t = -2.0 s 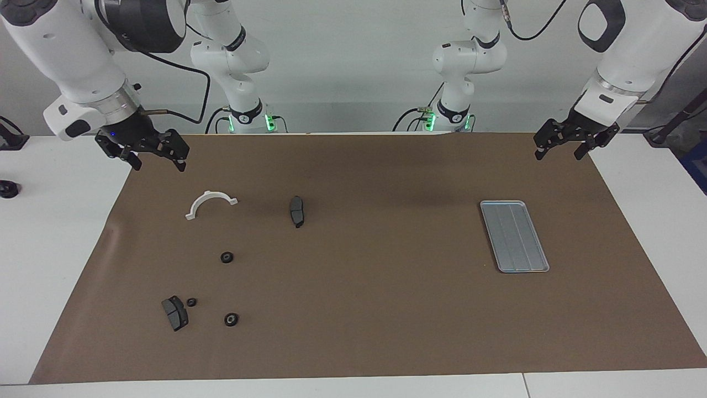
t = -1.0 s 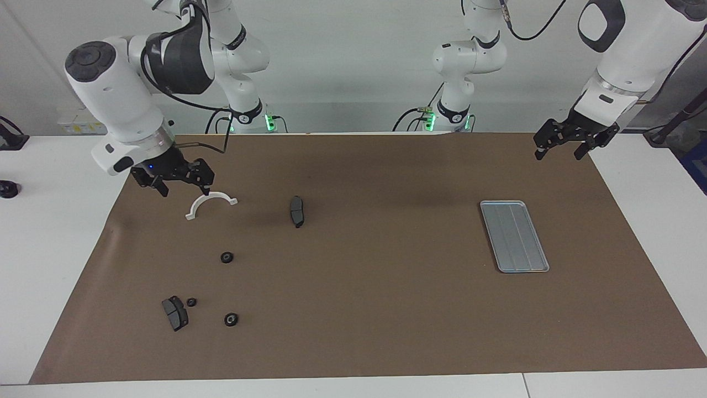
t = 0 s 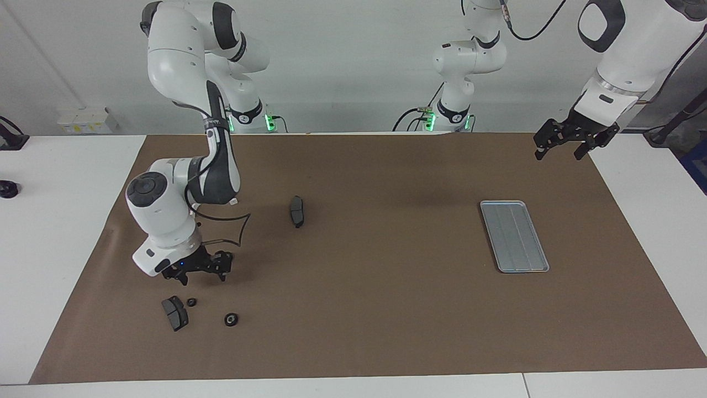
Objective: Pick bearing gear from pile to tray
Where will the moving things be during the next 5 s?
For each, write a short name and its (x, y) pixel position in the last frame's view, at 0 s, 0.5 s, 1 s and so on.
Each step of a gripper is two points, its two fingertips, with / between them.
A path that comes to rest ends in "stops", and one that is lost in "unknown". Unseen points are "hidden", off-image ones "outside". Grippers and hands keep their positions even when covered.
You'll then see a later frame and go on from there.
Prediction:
black bearing gear: (231, 320) (231, 320) (231, 320) (231, 320) (231, 320) (231, 320) (234, 319) (274, 308) (325, 289) (382, 256) (408, 238)
robot's left gripper: (541, 157)/(578, 156) (541, 157)/(578, 156) (541, 157)/(578, 156) (541, 157)/(578, 156) (541, 157)/(578, 156) (541, 157)/(578, 156) (541, 157)/(578, 156) (541, 157)/(578, 156) (541, 157)/(578, 156) (541, 162)/(578, 161) (533, 175)/(568, 174)
robot's right gripper: (187, 282)/(222, 278) (202, 297)/(237, 291) (209, 314)/(244, 308) (212, 320)/(239, 316) (216, 323)/(241, 318) (220, 324)/(240, 320) (227, 323)/(240, 320) (273, 312)/(286, 307) (352, 279)/(364, 273) (398, 248)/(408, 241) (413, 240)/(421, 234)

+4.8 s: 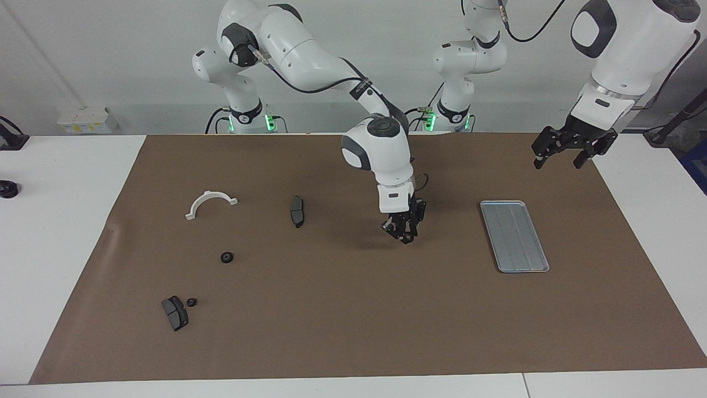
black bearing gear: (408, 238) (410, 240) (412, 242) (412, 242) (412, 242) (412, 242) (412, 242) (412, 242) (468, 230) (520, 226) (515, 229)
robot's left gripper: (536, 173)/(572, 172) (521, 185)/(555, 182) (476, 226)/(503, 216) (421, 248)/(442, 231) (406, 252)/(424, 234) (405, 248)/(417, 236) (408, 246)/(415, 239) (421, 245)/(428, 238) (508, 221)/(516, 215) (536, 225)/(544, 220) (514, 231)/(521, 226)
robot's right gripper: (413, 239)/(422, 233) (410, 239)/(427, 225) (370, 262)/(393, 246) (268, 295)/(300, 283) (189, 305)/(223, 299) (180, 299)/(207, 298) (182, 299)/(207, 298) (180, 297)/(201, 296) (180, 300)/(198, 299) (184, 300)/(196, 300) (187, 300)/(195, 300)

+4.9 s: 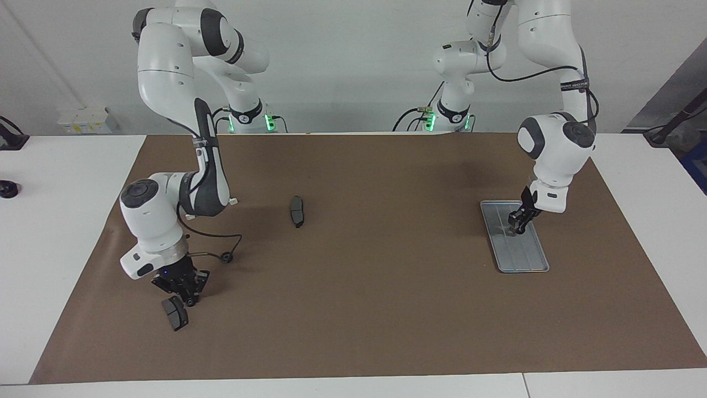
small black bearing gear: (191, 302) (238, 294) (300, 277) (372, 248) (401, 238) (408, 238) stops
robot's left gripper: (515, 231)/(523, 226) (510, 229)/(518, 225) (503, 229)/(525, 219) (489, 224)/(514, 213) (475, 226)/(499, 214) (468, 228)/(491, 215) (423, 242)/(445, 226) (403, 242)/(418, 230) (405, 241)/(414, 234) stops
robot's right gripper: (186, 300)/(195, 300) (211, 298)/(220, 297) (317, 270)/(325, 267) (387, 242)/(393, 238) (399, 239)/(411, 229) (370, 256)/(393, 243) (279, 286)/(309, 274) (218, 292)/(250, 284) (212, 276)/(239, 270) (214, 267)/(236, 262) (217, 264)/(237, 259)

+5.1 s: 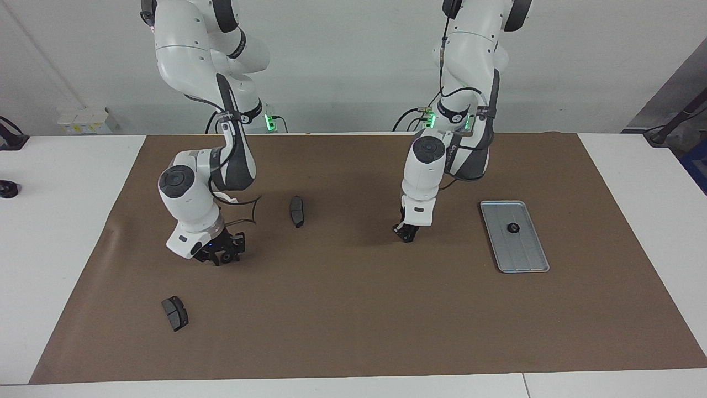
small black bearing gear: (408, 238) (475, 234) (517, 232) (520, 239) (515, 246) stops
black bearing gear: (226, 258) (226, 258) (225, 258) (244, 259) (296, 251) (349, 233) (391, 223) (393, 232) stops
robot's left gripper: (408, 241)/(413, 237) (479, 233)/(485, 229) (524, 232)/(529, 228) (519, 243)/(524, 239) (512, 247)/(520, 242) (508, 246)/(530, 232) (498, 234)/(523, 220) (472, 233)/(497, 218) (431, 242)/(452, 224) (395, 247)/(413, 229) (389, 242)/(398, 232)
robot's right gripper: (218, 263)/(237, 258) (219, 258)/(235, 254) (218, 260)/(230, 258) (222, 264)/(234, 261) (302, 253)/(313, 248) (363, 229)/(373, 223) (389, 228)/(397, 222) (384, 232)/(401, 219) (334, 227)/(359, 217) (231, 205)/(270, 200) (174, 157)/(216, 158)

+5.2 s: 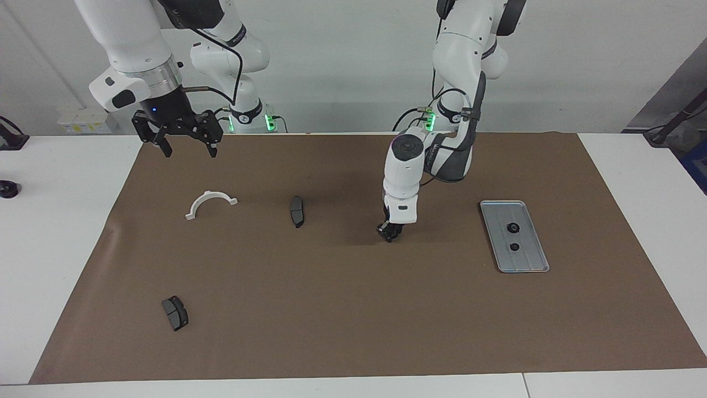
black bearing gear: (393, 233) (392, 233) (446, 227) (503, 217) (510, 212) (503, 212) (497, 214) stops
robot's left gripper: (389, 241)/(398, 233) (391, 240)/(398, 233) (451, 231)/(458, 224) (511, 220)/(518, 213) (506, 215)/(513, 209) (500, 217)/(506, 211) (495, 220)/(508, 209) (512, 219)/(537, 209) (523, 203)/(556, 200) (523, 174)/(559, 172) (535, 154)/(572, 152)

